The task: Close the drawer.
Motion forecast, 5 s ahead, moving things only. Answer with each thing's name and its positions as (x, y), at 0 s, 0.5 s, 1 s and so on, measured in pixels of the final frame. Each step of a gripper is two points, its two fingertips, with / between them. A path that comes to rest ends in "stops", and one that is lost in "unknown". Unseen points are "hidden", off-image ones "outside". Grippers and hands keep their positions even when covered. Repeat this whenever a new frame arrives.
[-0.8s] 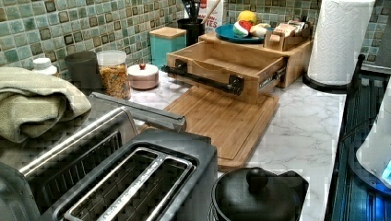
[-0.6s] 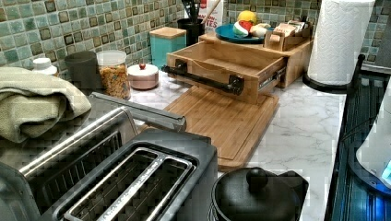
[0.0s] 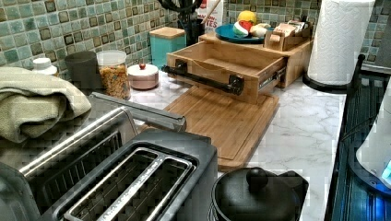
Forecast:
wooden drawer with black handle: (226, 69) (226, 69) (226, 69) (226, 69) (226, 69) (227, 69) (228, 68) (230, 67) (233, 65) (238, 62) (249, 57)
black robot gripper: (191, 45)/(196, 43) (191, 66)/(195, 65) (187, 73)/(191, 72) (183, 80)/(187, 79) (179, 77)/(183, 77) (180, 75)/(184, 74) (183, 74)/(188, 74) (186, 72)/(190, 72) (189, 70)/(194, 69) (196, 66)/(200, 66) (209, 60)/(213, 59)

